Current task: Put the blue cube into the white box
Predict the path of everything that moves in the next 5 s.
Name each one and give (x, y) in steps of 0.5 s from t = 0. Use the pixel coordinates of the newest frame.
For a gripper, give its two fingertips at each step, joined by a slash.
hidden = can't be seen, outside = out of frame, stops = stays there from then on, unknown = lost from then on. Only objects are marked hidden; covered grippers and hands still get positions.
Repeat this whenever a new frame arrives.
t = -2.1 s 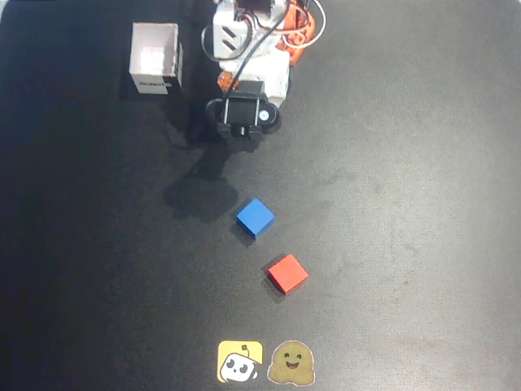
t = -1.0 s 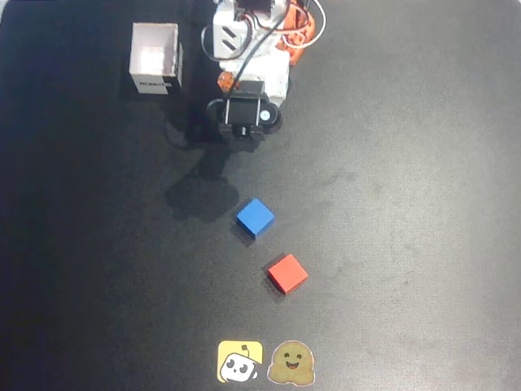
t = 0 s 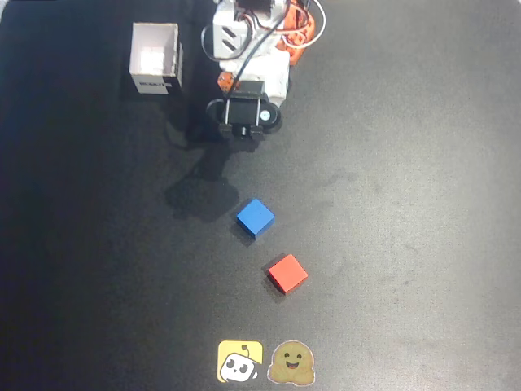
blue cube: (256, 218) (256, 218) (256, 218) (256, 218) (256, 218) (256, 218) (256, 218) (256, 218) (256, 218) (264, 217) (245, 211)
robot gripper: (244, 132)/(253, 133) (250, 139)/(259, 142) (240, 173)/(252, 172) (246, 195)/(262, 191) (244, 209)/(268, 198) (239, 222)/(271, 203) (234, 234)/(274, 207) (234, 237)/(276, 209) (236, 239)/(277, 212) (245, 228)/(278, 212) (225, 222)/(260, 205)

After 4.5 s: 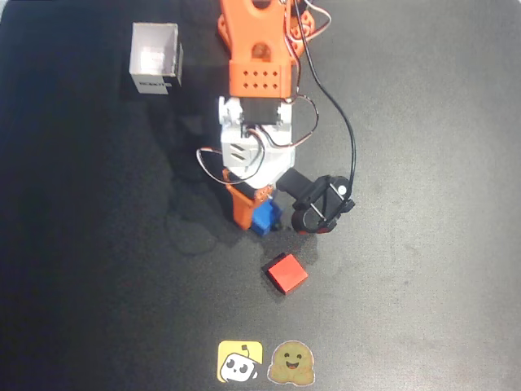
blue cube: (264, 217) (245, 211) (225, 204) (191, 191) hidden hidden hidden (156, 39) (157, 50) (158, 60) (159, 67)
robot gripper: (245, 228)/(278, 212) (225, 222)/(260, 205) (204, 216)/(241, 199) (155, 167)/(192, 162) (113, 86)/(148, 92) (124, 63)/(155, 74) (134, 40)/(163, 56) (140, 28)/(166, 46) (140, 32)/(165, 50) (139, 35)/(164, 53) (148, 62)/(167, 76)

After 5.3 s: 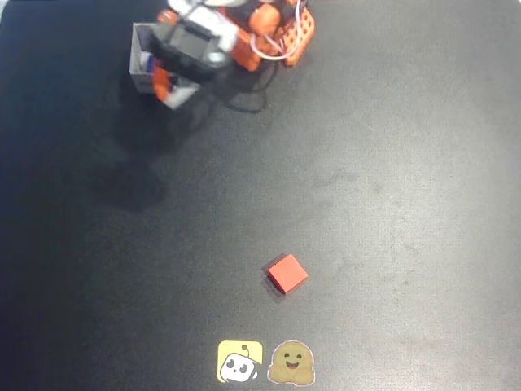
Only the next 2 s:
robot gripper: (162, 99)/(173, 107) (207, 116)/(217, 120) (252, 132)/(261, 133) stops

